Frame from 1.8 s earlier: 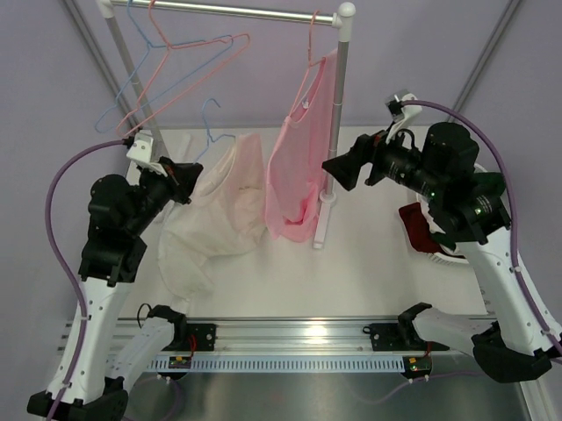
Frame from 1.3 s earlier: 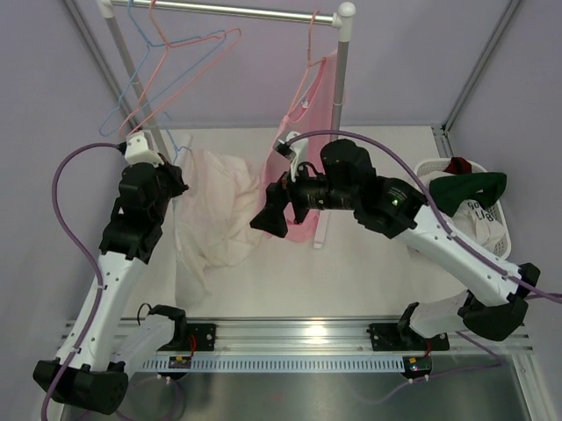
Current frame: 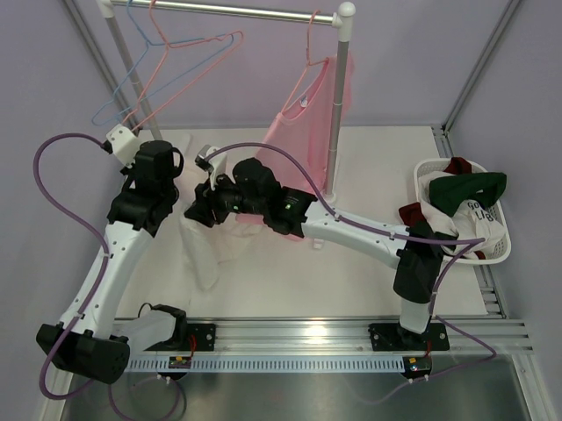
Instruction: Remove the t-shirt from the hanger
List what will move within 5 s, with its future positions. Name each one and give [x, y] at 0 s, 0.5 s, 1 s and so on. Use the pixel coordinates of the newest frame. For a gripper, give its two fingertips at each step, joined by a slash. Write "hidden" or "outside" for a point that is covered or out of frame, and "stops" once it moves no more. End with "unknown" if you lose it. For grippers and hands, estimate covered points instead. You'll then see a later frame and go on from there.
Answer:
white t-shirt: [212, 223] [209, 225] [216, 226] [221, 228] [221, 231] [219, 232] [223, 235] [248, 233] [300, 216] [356, 185] [436, 159]
blue wire hanger: hidden hidden hidden [174, 180] [174, 178] [174, 179] [169, 199] [158, 199] [142, 170] [139, 150] [131, 145]
robot's left gripper: [155, 164]/[155, 164] [154, 166]/[154, 166] [164, 164]/[164, 163] [148, 158]/[148, 158] [148, 152]/[148, 152] [170, 163]/[170, 163] [171, 184]/[171, 184] [157, 185]/[157, 185] [140, 154]/[140, 154] [137, 137]/[137, 137] [132, 135]/[132, 135]
robot's right gripper: [186, 214]/[193, 205] [190, 214]/[190, 214] [207, 210]/[207, 210] [222, 223]/[222, 223] [230, 247]/[230, 247] [210, 234]/[210, 234] [224, 239]/[224, 239] [265, 242]/[265, 242] [325, 129]/[325, 129] [431, 53]/[431, 53] outside

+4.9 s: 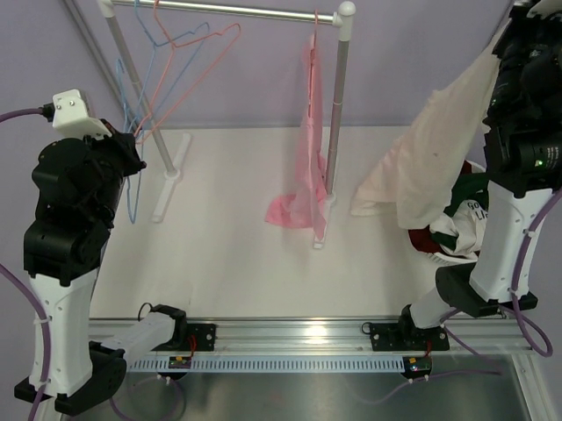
white t-shirt: [433, 154] [456, 193] [448, 194] [450, 197] [452, 199] stops
blue wire hanger: [133, 146] [123, 136] [116, 125] [128, 105] [137, 101] [147, 107] [164, 110] [189, 95] [179, 67] [188, 62] [190, 73]
robot's left gripper: [132, 135]/[132, 135] [122, 124]/[123, 124] [106, 115]/[107, 115] [134, 94]/[134, 93] [136, 97]/[136, 97] [65, 116]/[66, 116] [162, 110]/[162, 110] [191, 86]/[192, 86] [172, 44]/[172, 44] [185, 47]/[185, 47] [182, 66]/[186, 66]
robot's right gripper: outside outside [490, 126]/[517, 148] [488, 117]/[517, 141] [483, 113]/[513, 136] [472, 110]/[502, 131] [465, 109]/[495, 129] [463, 109]/[493, 128] [457, 108]/[488, 127] [455, 107]/[486, 125] [451, 107]/[483, 125]

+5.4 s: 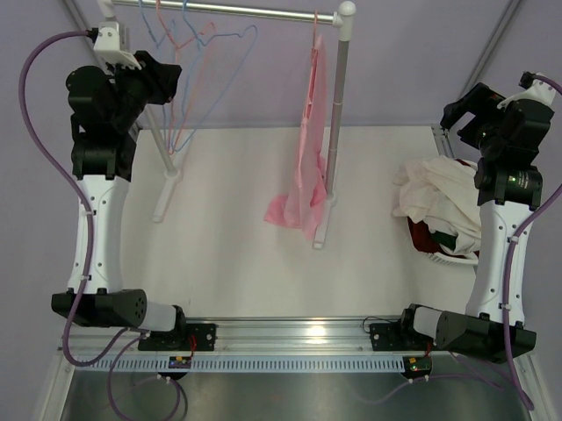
blue wire hanger: [205, 69] [196, 72] [186, 73] [182, 73] [185, 69] [186, 69] [192, 69] [193, 70] [197, 70] [200, 70] [205, 72]
pink t-shirt: [305, 156] [305, 156] [305, 156] [305, 156] [305, 156] [305, 149] [299, 145] [282, 138] [262, 176] [263, 200] [268, 204]
pink wire hanger: [313, 81] [313, 81] [313, 81] [313, 81] [313, 81] [315, 78] [313, 69] [273, 63] [239, 104] [239, 140] [246, 150]
robot's left gripper: [169, 66]/[179, 66] [181, 61]/[196, 67] [252, 56]/[265, 61] [294, 66]/[308, 73] [308, 73]/[321, 79] [312, 78]/[312, 78] [307, 69]/[308, 69] [274, 48]/[275, 48] [225, 91]/[226, 92] [238, 144]/[238, 144] [245, 130]/[246, 130]
robot's right gripper: [448, 107]/[479, 124] [440, 107]/[472, 123] [410, 94]/[443, 103] [402, 98]/[435, 105] [400, 100]/[433, 107] [399, 103]/[432, 109] [399, 104]/[432, 110] [399, 105]/[432, 110] [365, 119]/[397, 118] [311, 171]/[338, 159] [289, 217]/[308, 199]

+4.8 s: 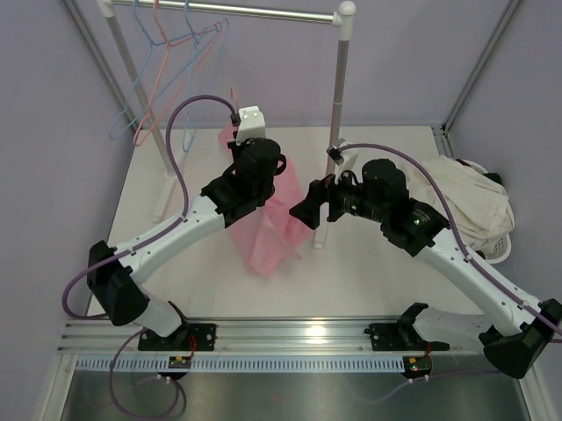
pink t-shirt: [267, 207] [269, 204] [270, 206] [275, 212] [275, 212] [270, 205] [266, 201] [289, 184] [313, 166] [377, 159] [428, 138]
pink wire hanger: [244, 158] [246, 150] [247, 151] [247, 145] [240, 149] [227, 164] [220, 179] [222, 169] [222, 158] [229, 133] [234, 107]
robot's left gripper: [244, 143]/[245, 143] [249, 128]/[250, 128] [251, 132]/[251, 132] [244, 127]/[245, 127] [244, 111]/[244, 111] [232, 119]/[233, 119] [224, 162]/[224, 162] [218, 158]/[219, 158] [223, 149]/[223, 149] [235, 122]/[236, 122] [236, 100]/[237, 100]
robot's right gripper: [291, 210]/[313, 194] [279, 227]/[295, 206] [273, 209]/[274, 208] [287, 217]/[287, 217] [279, 248]/[279, 248] [275, 233]/[275, 233] [267, 204]/[267, 204] [296, 178]/[296, 178] [338, 86]/[338, 86] [435, 35]/[435, 35] outside

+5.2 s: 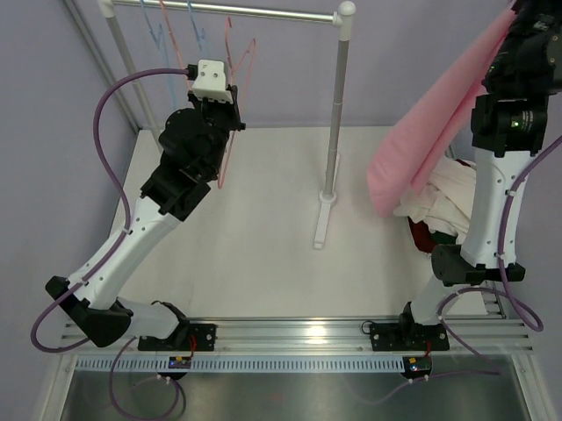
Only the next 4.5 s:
pink t-shirt: [436, 121] [455, 154] [463, 177] [461, 179] [458, 181] stops
pink wire hanger: [234, 96] [231, 85] [229, 76] [233, 78] [237, 79] [242, 81] stops
robot's left gripper: [235, 87]/[235, 87] [235, 66]/[235, 66] [230, 57]/[231, 57] [237, 52]/[238, 52] [237, 58]/[245, 58] [192, 49]/[234, 50] [174, 96]/[216, 104] [164, 168]/[202, 174] [171, 201]/[205, 204] [174, 206]/[208, 208]
robot's right gripper: outside outside [515, 110]/[515, 110] [497, 171]/[497, 171] [486, 164]/[500, 181] [484, 114]/[513, 139] [466, 97]/[502, 114] [391, 145]/[422, 150] [370, 185]/[397, 185] [367, 189]/[394, 187]

